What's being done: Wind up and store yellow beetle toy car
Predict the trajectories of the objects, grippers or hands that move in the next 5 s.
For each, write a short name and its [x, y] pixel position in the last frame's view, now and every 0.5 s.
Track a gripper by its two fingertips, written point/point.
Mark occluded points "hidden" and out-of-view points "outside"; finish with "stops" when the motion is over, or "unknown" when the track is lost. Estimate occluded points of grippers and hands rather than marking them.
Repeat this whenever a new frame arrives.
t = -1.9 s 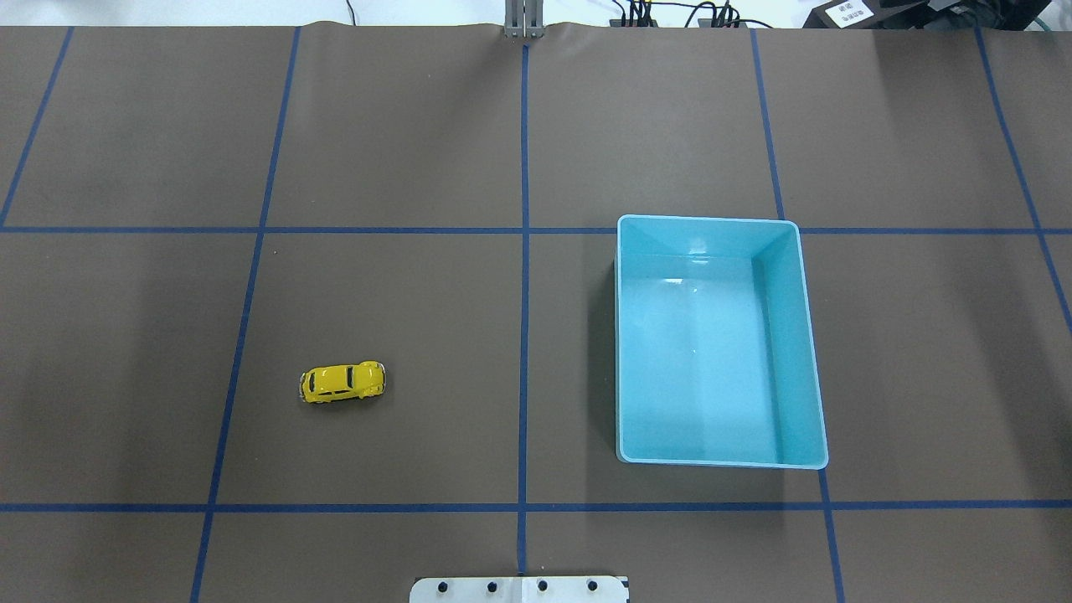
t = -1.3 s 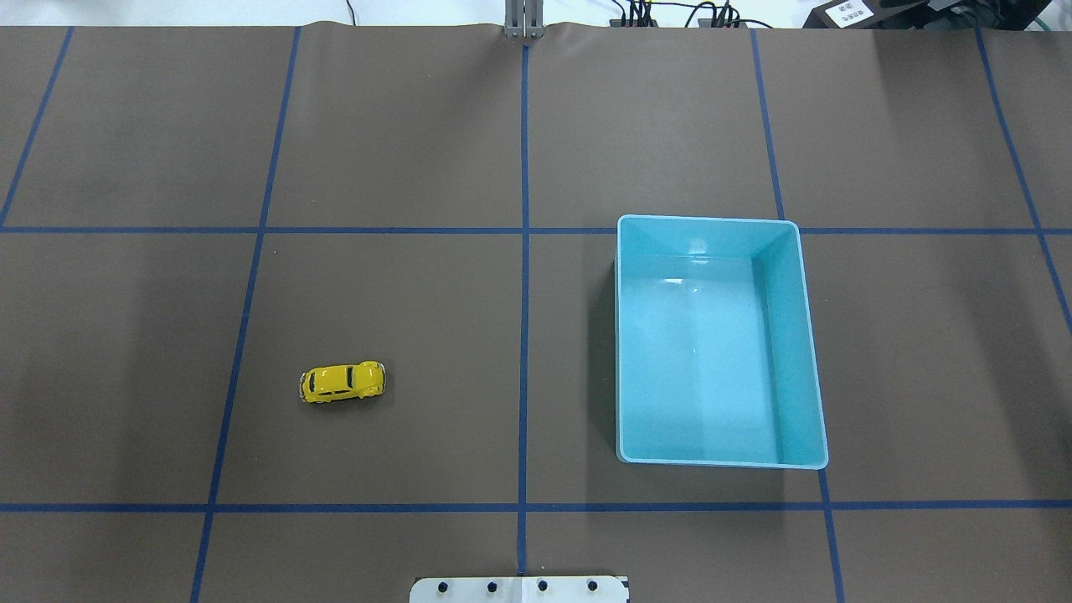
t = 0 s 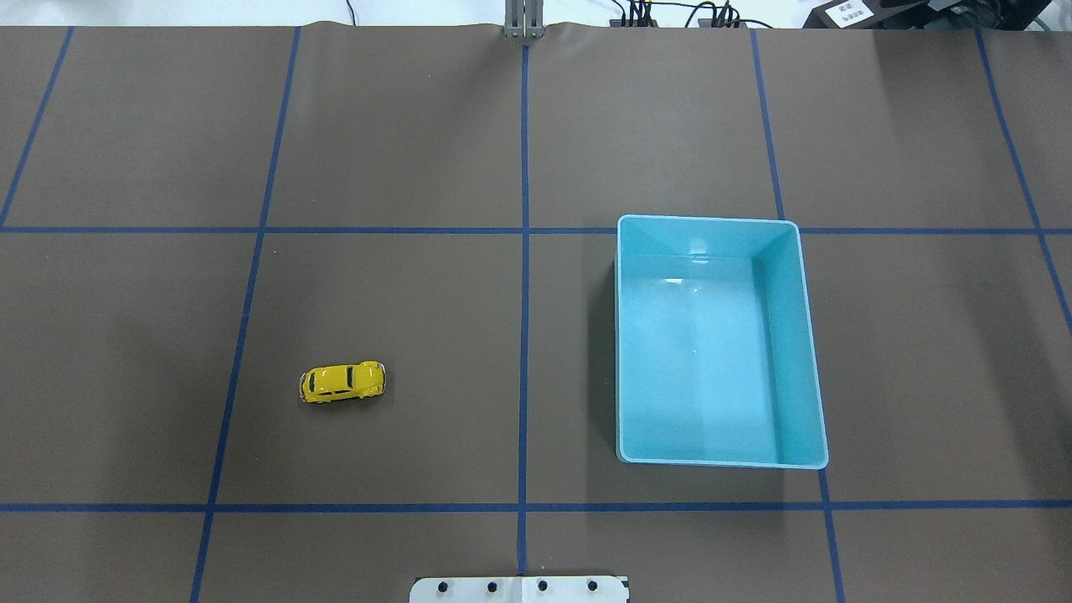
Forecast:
robot's left gripper: outside [68, 263]/[98, 309] [200, 324]/[220, 378] [266, 345]/[279, 407] [321, 350]/[321, 417] [354, 352]/[352, 418] [361, 346]/[358, 409] [355, 352]/[353, 413] [364, 353]/[361, 411] [365, 360]/[363, 405] [365, 361]/[363, 394]

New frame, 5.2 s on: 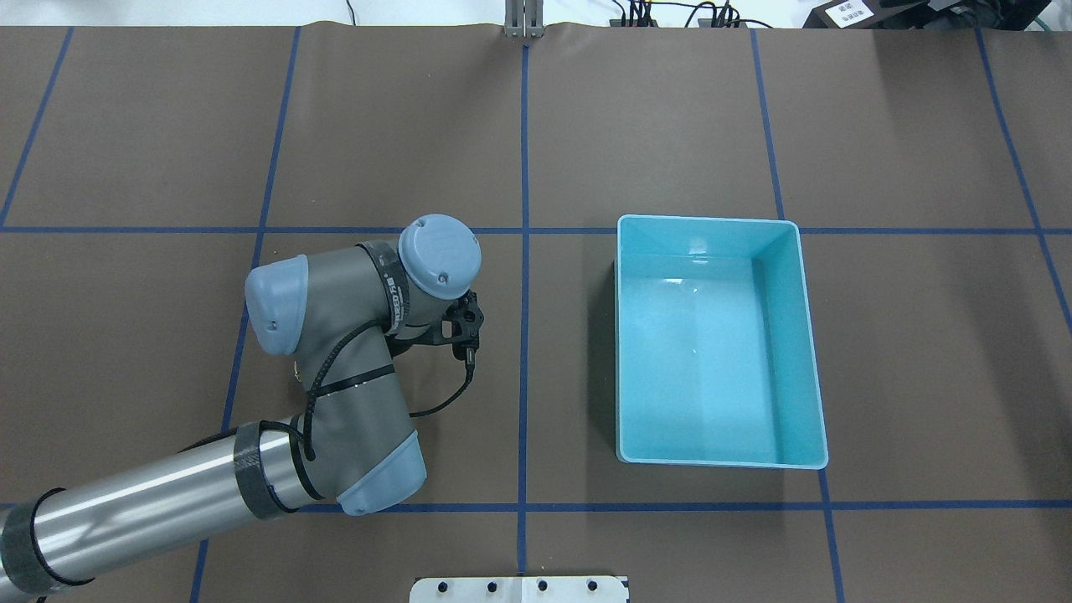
yellow beetle toy car: hidden hidden [299, 306] [294, 303] [290, 303] [274, 309] [266, 310] [240, 306] [219, 306] [202, 307] [187, 309]
robot's left gripper: [361, 346]/[359, 379] [324, 292]/[318, 324] [320, 300]/[311, 330] [320, 293]/[311, 323] [311, 294]/[303, 324] [297, 298]/[288, 328] [283, 298]/[274, 328] [261, 296]/[252, 326] [243, 296]/[234, 326] [226, 300]/[216, 330] [213, 299]/[202, 329]

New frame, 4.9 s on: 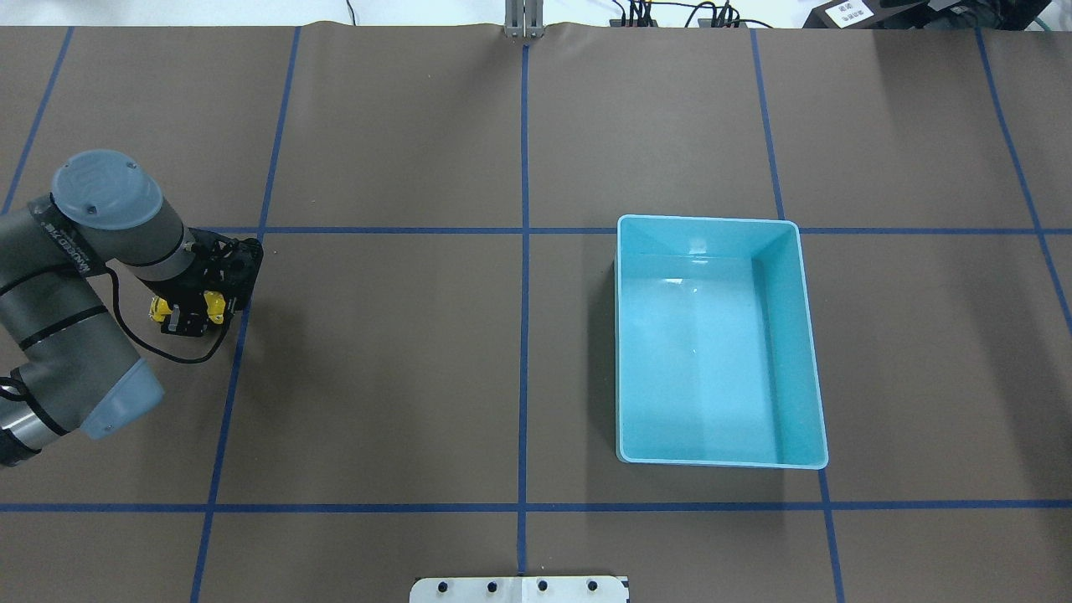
yellow beetle toy car: [189, 308] [177, 310] [159, 313] [145, 315] [134, 317] [198, 322] [263, 327] [322, 332] [476, 368] [538, 382] [538, 382]
robot's left gripper: [216, 299]/[205, 329] [199, 304]/[187, 333] [185, 304]/[172, 333] [172, 304]/[158, 333] [158, 306]/[143, 336] [152, 305]/[137, 334] [149, 292]/[125, 339] [149, 287]/[121, 341] [148, 287]/[121, 341] [134, 270]/[111, 325] [52, 209]/[70, 262]

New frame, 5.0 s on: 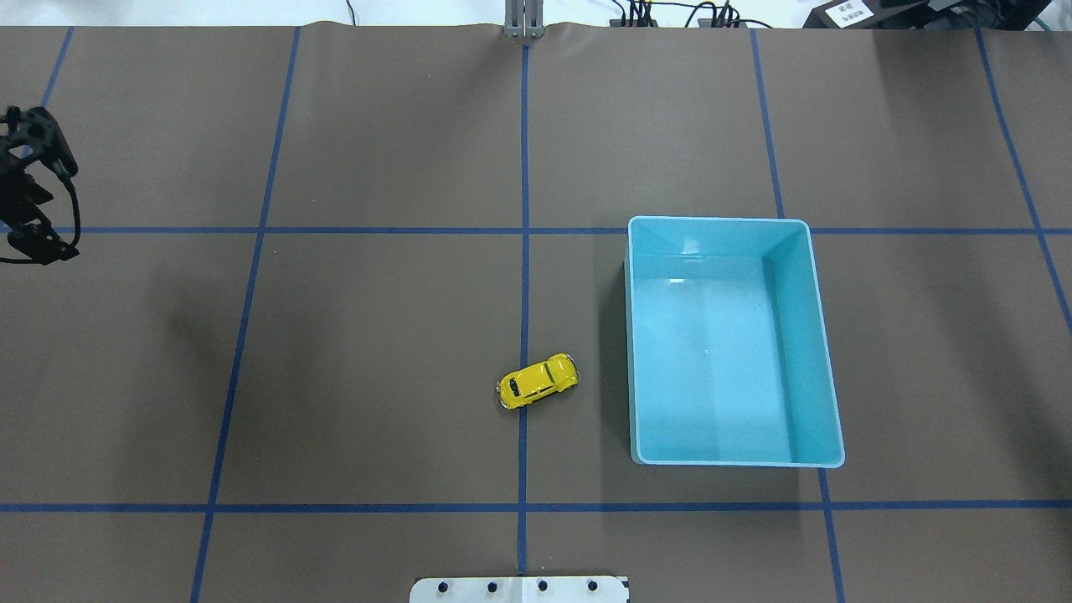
robot's left gripper: [48, 207]/[68, 259] outside/[13, 234] outside outside outside stops
robot's right gripper: outside outside [860, 199]/[922, 160] [690, 294]/[724, 223] [628, 330]/[634, 253] [570, 380]/[567, 308] [554, 404]/[545, 337] [550, 394]/[538, 330] [548, 394]/[536, 332] [548, 390]/[538, 340] [538, 378]/[534, 349]

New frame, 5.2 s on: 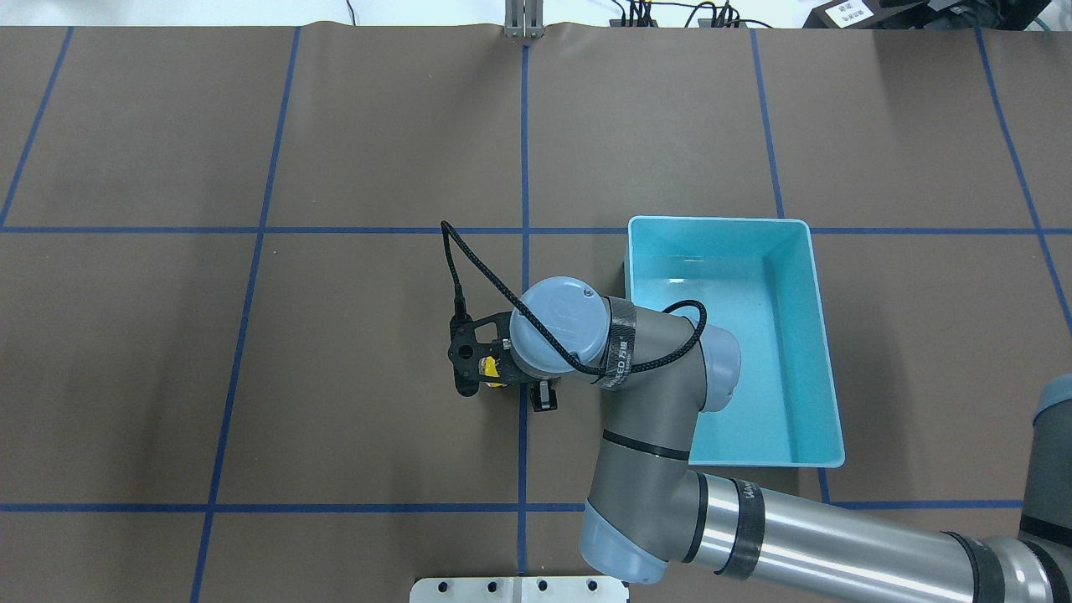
yellow beetle toy car: [519, 368] [515, 339] [592, 278] [720, 271] [742, 304] [720, 328] [720, 340] stops
robot's right gripper: [532, 377]/[528, 348] [532, 350]/[530, 321] [646, 271]/[642, 238] [768, 294]/[761, 263] [766, 318]/[760, 291] [738, 341]/[732, 315] [737, 351]/[732, 325] [738, 369]/[724, 309] [774, 292]/[771, 225] [905, 170]/[951, 121] outside

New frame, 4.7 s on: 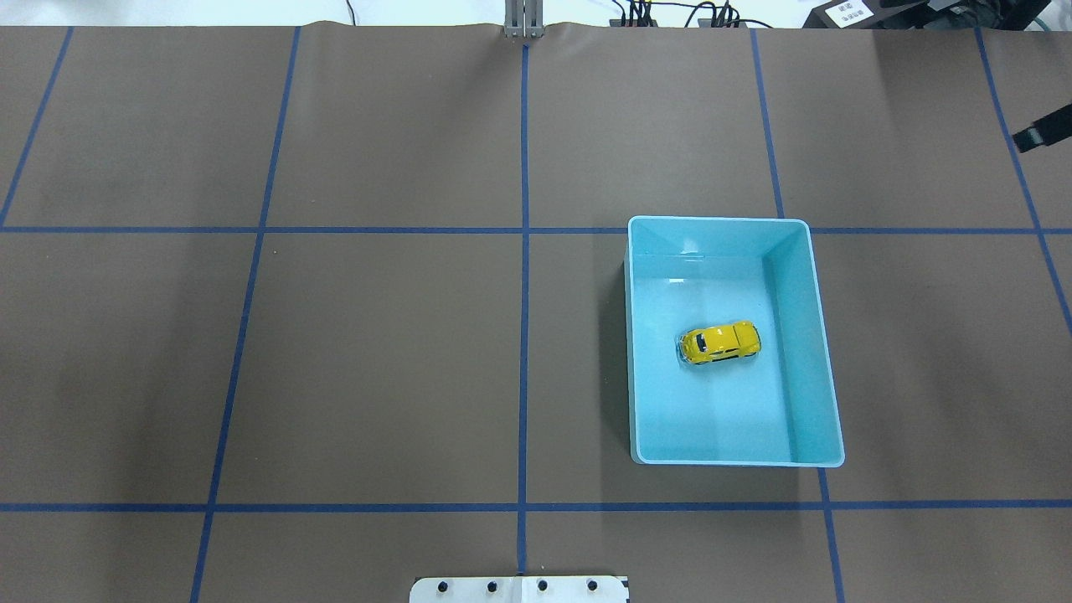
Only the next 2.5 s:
robot's right gripper: [1010, 151]/[1068, 121] outside outside stops

